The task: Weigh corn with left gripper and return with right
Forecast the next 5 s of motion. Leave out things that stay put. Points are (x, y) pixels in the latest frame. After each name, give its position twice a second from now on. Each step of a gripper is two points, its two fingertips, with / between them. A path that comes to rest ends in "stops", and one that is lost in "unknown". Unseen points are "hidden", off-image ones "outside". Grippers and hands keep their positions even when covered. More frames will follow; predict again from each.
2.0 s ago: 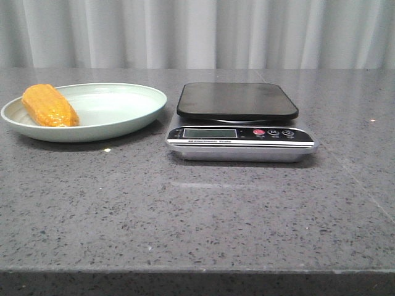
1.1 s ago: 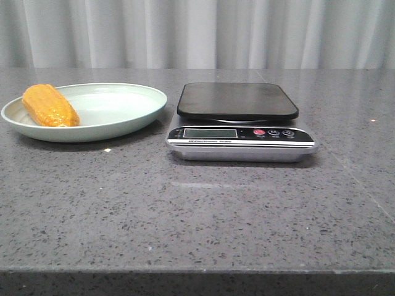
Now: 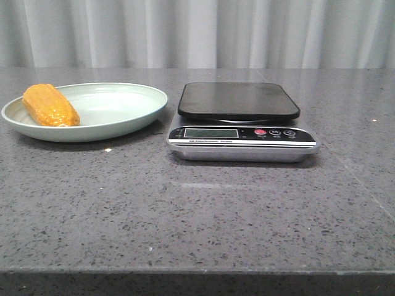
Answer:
orange corn cob: (51, 107) (51, 107) (51, 107) (51, 107) (51, 107) (63, 105) (112, 95) (178, 80) (240, 67) (238, 73) (236, 78)
left gripper: outside outside outside (12, 94)/(79, 72) (16, 113)/(83, 90) (37, 119)/(96, 101) (90, 110)/(143, 96) (159, 95)/(207, 83) (222, 79)/(265, 69) (209, 56)/(258, 48) (196, 32)/(251, 28)

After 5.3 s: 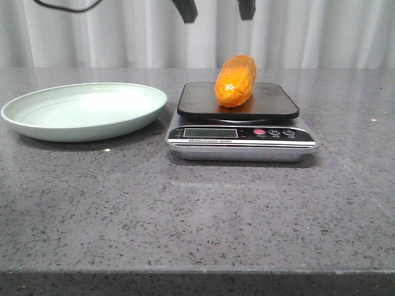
orange corn cob: (235, 81) (235, 81) (235, 81) (235, 81) (235, 81) (235, 81) (235, 81) (235, 81) (235, 81) (235, 81) (216, 74)
right gripper: outside outside outside outside outside outside outside outside outside (213, 59)/(275, 60) (192, 71)/(245, 74)

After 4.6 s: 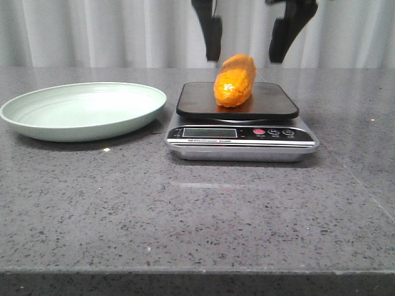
orange corn cob: (235, 81) (210, 71) (105, 51) (85, 90) (78, 102) stops
right gripper: (213, 59)/(275, 60) (187, 74)/(237, 78) (76, 62)/(128, 75) (54, 86)/(113, 102) (62, 54)/(126, 75) outside outside outside outside outside outside

